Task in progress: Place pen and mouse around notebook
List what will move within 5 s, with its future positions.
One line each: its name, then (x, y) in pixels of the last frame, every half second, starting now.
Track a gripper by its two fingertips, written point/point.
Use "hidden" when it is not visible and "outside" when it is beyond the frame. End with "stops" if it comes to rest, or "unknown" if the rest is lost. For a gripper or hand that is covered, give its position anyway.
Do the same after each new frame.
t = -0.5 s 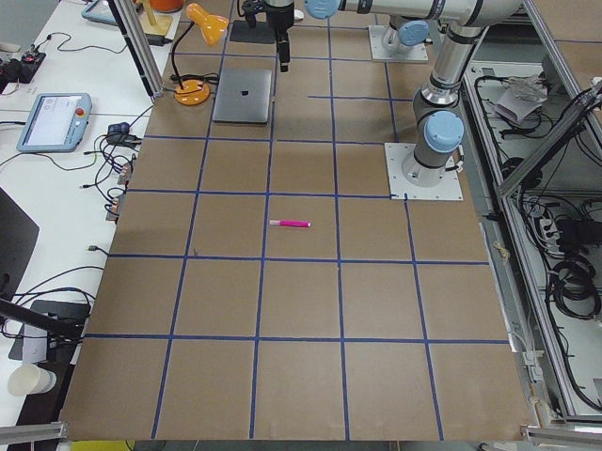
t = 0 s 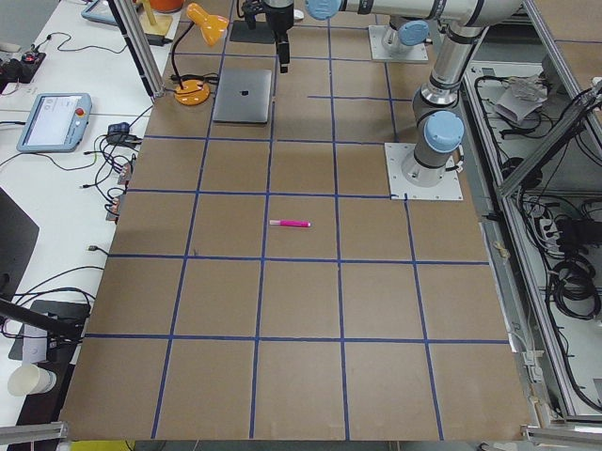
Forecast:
pink pen: (290, 224) (290, 224) (290, 224) (290, 224) (288, 220) (285, 210) (282, 201) (285, 171) (292, 132) (296, 101) (297, 97)
white computer mouse: (292, 14) (292, 14) (292, 14) (292, 14) (290, 12) (286, 8) (282, 3) (271, 10) (258, 21) (249, 30) (249, 32)
right gripper: (284, 72)/(284, 65) (285, 128)/(285, 119) (286, 184)/(286, 174) (290, 221)/(291, 210) (294, 228)/(294, 217) (292, 217)/(292, 209) (291, 207)/(291, 201) (294, 174)/(292, 170) (298, 131)/(294, 128) (302, 97)/(295, 95) (302, 93)/(295, 91)
left gripper: outside outside (282, 8)/(282, 2) (285, 13)/(285, 6) (288, 15)/(288, 9) (285, 12)/(285, 5) (283, 9)/(283, 2) (273, 15)/(273, 8) (259, 25)/(259, 18) (249, 33)/(249, 27) (249, 35)/(249, 28)

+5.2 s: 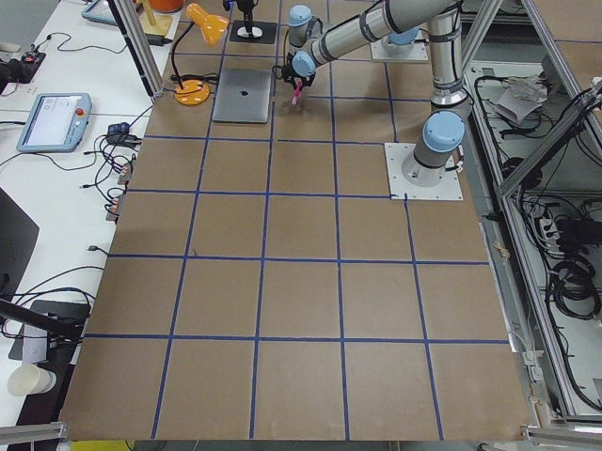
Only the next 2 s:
right gripper: (305, 91)/(293, 89) (307, 86)/(289, 81) (306, 82)/(288, 75) (300, 79)/(289, 71) (294, 75)/(291, 67)
left gripper: (249, 35)/(249, 27) (256, 18)/(256, 11) (260, 7)/(260, 0) outside outside

